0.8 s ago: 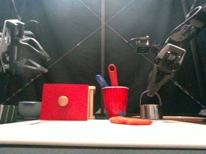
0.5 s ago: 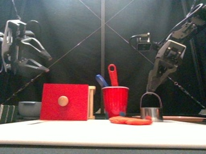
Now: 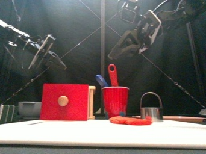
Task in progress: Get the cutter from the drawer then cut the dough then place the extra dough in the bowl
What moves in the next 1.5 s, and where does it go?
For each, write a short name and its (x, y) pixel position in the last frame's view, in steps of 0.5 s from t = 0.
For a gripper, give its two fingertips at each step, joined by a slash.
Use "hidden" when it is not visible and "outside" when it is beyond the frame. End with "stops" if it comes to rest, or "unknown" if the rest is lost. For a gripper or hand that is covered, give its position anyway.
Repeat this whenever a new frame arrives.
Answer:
red drawer with wooden knob: (66, 102) (66, 102) (68, 102) (71, 103)
left gripper: (66, 68)/(65, 69) (72, 80)/(70, 80) (74, 84)/(72, 85) (74, 84)/(72, 85)
right gripper: (108, 56)/(111, 59) (62, 79)/(65, 81) (40, 94)/(44, 97) (42, 100)/(45, 101)

